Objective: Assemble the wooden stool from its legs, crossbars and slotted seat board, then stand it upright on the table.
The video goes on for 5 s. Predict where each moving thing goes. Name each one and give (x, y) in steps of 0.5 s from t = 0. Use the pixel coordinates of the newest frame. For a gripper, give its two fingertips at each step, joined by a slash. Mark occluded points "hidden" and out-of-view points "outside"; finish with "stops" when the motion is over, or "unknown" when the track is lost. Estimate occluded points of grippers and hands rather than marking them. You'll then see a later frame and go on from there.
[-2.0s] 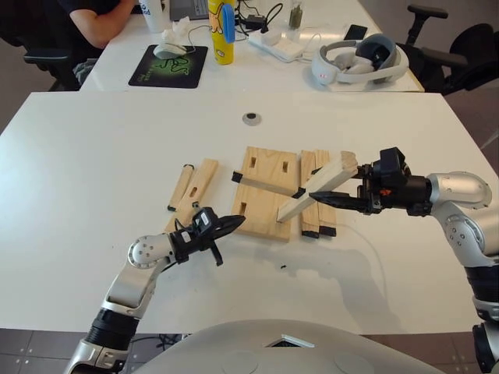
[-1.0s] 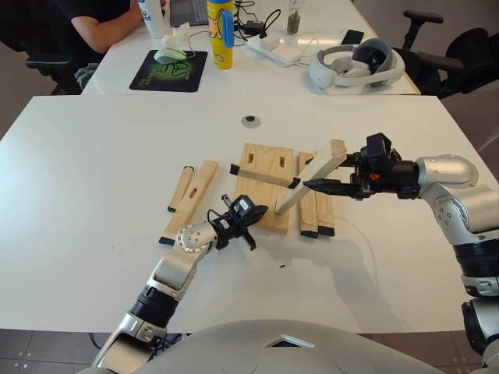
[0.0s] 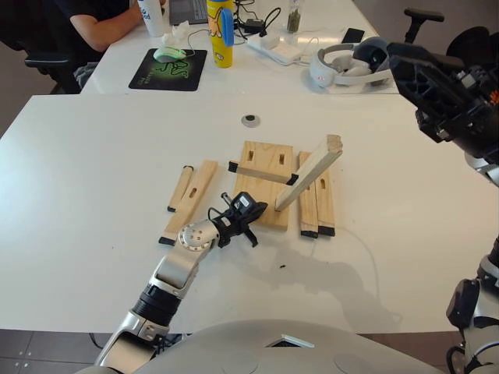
wooden stool leg: (309, 174) (311, 174) (310, 176) (307, 178) (305, 181) (306, 185) (309, 190) (309, 188) (307, 183) (306, 177) (305, 176)
black-tipped wooden crossbar: (264, 173) (265, 173) (264, 176) (261, 178) (259, 181) (259, 186) (260, 191) (260, 189) (260, 181) (260, 174) (260, 174)
left gripper: (268, 205)/(267, 203) (270, 204)/(268, 203) (269, 204)/(268, 203) (268, 204)/(266, 203) (266, 205)/(264, 204) (266, 209)/(264, 208) (267, 214)/(265, 212) (265, 213)/(264, 211) (262, 208)/(260, 206) (258, 203)/(257, 201) (264, 201)/(263, 199)
right gripper: (388, 48)/(392, 43) (301, 75)/(306, 69) (285, 85)/(289, 80) outside (272, 108)/(276, 102) (293, 127)/(298, 122) (320, 152)/(324, 148) (323, 172)/(334, 169) (309, 188)/(333, 188) (296, 205)/(331, 206) (292, 217)/(326, 217)

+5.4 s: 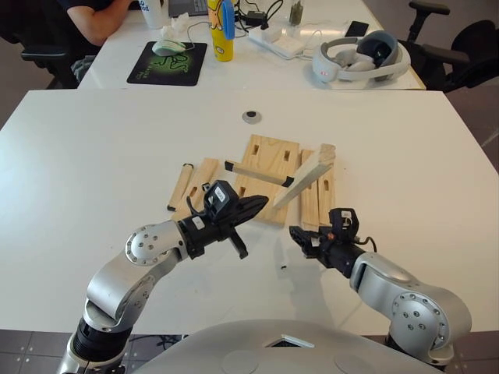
wooden stool leg: (310, 194) (311, 194) (312, 193) (311, 194) (315, 180) (358, 107) (396, 28) (352, 30) (315, 34) (310, 46) (307, 47)
wooden stool leg: (326, 193) (336, 187) (346, 181) stops
left gripper: (269, 199)/(267, 197) (271, 201)/(270, 199) (274, 203)/(272, 201) (277, 203)/(275, 201) (276, 200)/(274, 198) (261, 140)/(259, 136) (239, 53)/(235, 48) outside outside outside outside
right gripper: (289, 227)/(322, 226) (295, 214)/(328, 212) (300, 201)/(334, 198) (296, 212)/(326, 209) (306, 201)/(327, 201) (346, 128)/(366, 130) (379, 42)/(396, 43) (341, 41)/(360, 38) (311, 47)/(332, 38) (315, 80)/(333, 59) (318, 88)/(334, 65)

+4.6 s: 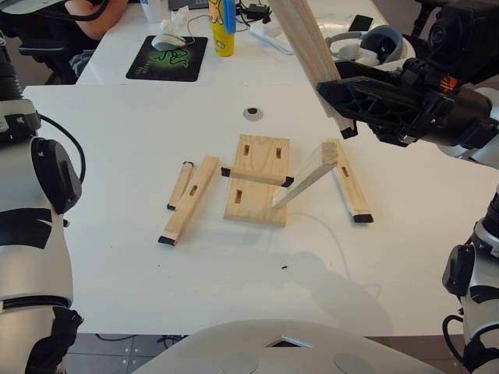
slotted wooden seat board: (259, 180) (259, 180) (259, 180) (259, 180) (259, 180) (259, 178) (261, 174) (264, 169) (268, 164) stops
wooden stool leg: (305, 175) (305, 175) (305, 175) (305, 175) (305, 175) (305, 173) (311, 165) (319, 154) (327, 142) (331, 137) (331, 137)
black-tipped wooden crossbar: (257, 177) (257, 177) (257, 177) (257, 177) (257, 177) (257, 175) (263, 170) (273, 163) (283, 156) (288, 153) (288, 153)
wooden stool leg: (309, 48) (307, 47) (303, 41) (241, 32) (157, 37) (135, 68) (159, 99) (181, 120) (204, 141) (215, 148) (218, 146)
left gripper: outside outside outside outside (126, 33)/(114, 22) (137, 58)/(126, 45) (157, 89)/(148, 74) (180, 112)/(170, 97) (202, 135)/(193, 119) (213, 141)/(204, 125) (217, 139)/(208, 123)
right gripper: (316, 87)/(334, 63) (319, 89)/(335, 65) (324, 80)/(331, 57) (348, 124)/(362, 102) (322, 197)/(339, 173) (287, 225)/(303, 203) (284, 218)/(301, 199) (290, 210)/(308, 192) (296, 201)/(316, 184) (299, 198)/(319, 181) (302, 196)/(317, 183)

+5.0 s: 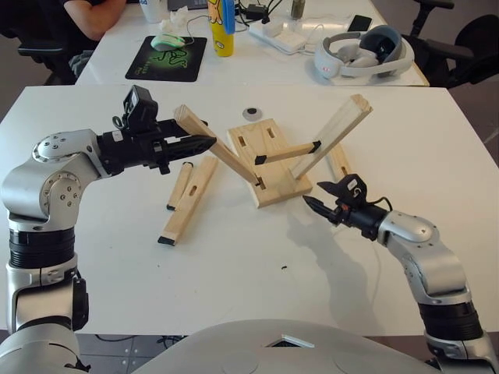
wooden stool leg: (218, 146) (220, 150) (223, 151) (227, 152) (230, 150) (233, 148) (238, 149) (241, 150) (243, 149) (246, 148) (249, 147)
left gripper: (217, 139)/(208, 123) (219, 143)/(211, 128) (224, 146)/(215, 130) (229, 147)/(220, 131) (233, 146)/(225, 129) (238, 144)/(230, 127) (244, 148)/(236, 129) (248, 149)/(241, 130) (250, 147)/(243, 129) (253, 146)/(246, 128) (256, 145)/(250, 127)
right gripper: (302, 196)/(317, 183) (285, 185)/(289, 182) (281, 185)/(285, 182) (278, 185)/(282, 182) (277, 186)/(281, 183) (276, 187)/(280, 185) (274, 188)/(278, 185) (271, 192)/(274, 189) (269, 192)/(272, 189) (265, 170)/(268, 167) (260, 141)/(264, 139)

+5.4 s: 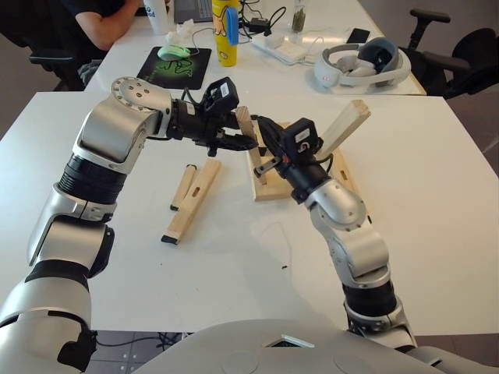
wooden stool leg: (332, 139) (333, 138) (334, 138) (336, 137) (332, 132) (332, 132) (337, 137) (341, 143) (340, 153) stops
black-tipped wooden crossbar: (292, 150) (292, 149) (292, 149) (294, 147) (289, 143) (288, 143) (292, 147) (295, 152) (291, 161) stops
left gripper: (258, 144)/(253, 126) (259, 143)/(253, 124) (260, 143)/(254, 125) (262, 141)/(256, 123) (256, 139)/(249, 121) (254, 139)/(248, 121) (258, 140)/(252, 122) (259, 144)/(255, 125) (256, 154)/(252, 134) (253, 153)/(247, 129) (232, 152)/(225, 115)
right gripper: (257, 118)/(260, 116) (267, 131)/(271, 128) (270, 120)/(275, 117) (379, 66)/(385, 64) (394, 90)/(404, 87) (325, 137)/(333, 133) (301, 161)/(307, 158) (280, 181)/(284, 179) (275, 184)/(279, 182) (270, 181)/(274, 178) (269, 181)/(273, 178)

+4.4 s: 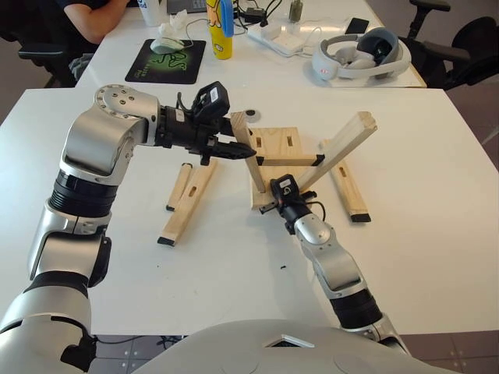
slotted wooden seat board: (278, 168) (278, 168) (278, 167) (281, 167) (285, 169) (282, 167) (278, 167) (276, 169) (276, 169) (270, 164) (264, 159)
wooden stool leg: (337, 152) (337, 152) (338, 151) (342, 152) (350, 153) (345, 149) (339, 149) (334, 151) (334, 152) (325, 146) (317, 140)
black-tipped wooden crossbar: (290, 161) (290, 161) (291, 160) (295, 160) (304, 163) (300, 160) (294, 159) (291, 161) (291, 163) (282, 157) (274, 150)
wooden stool leg: (248, 153) (248, 153) (249, 152) (253, 153) (262, 157) (258, 154) (253, 154) (250, 156) (250, 158) (242, 151) (235, 144)
left gripper: (257, 153)/(252, 132) (236, 152)/(230, 118) (230, 82)/(219, 61) (228, 31)/(216, 23) (228, 33)/(221, 29) (267, 23)/(260, 19) (308, 39)/(303, 34) (305, 57)/(301, 53) (299, 91)/(295, 87) outside outside
right gripper: (270, 181)/(274, 178) (269, 181)/(273, 178) (269, 180)/(273, 178) (277, 181)/(281, 179) (295, 185)/(299, 183) (292, 184)/(296, 182) (288, 184)/(292, 182) (282, 186)/(286, 185) (281, 187)/(285, 185) (273, 182)/(277, 180) (266, 177)/(270, 175)

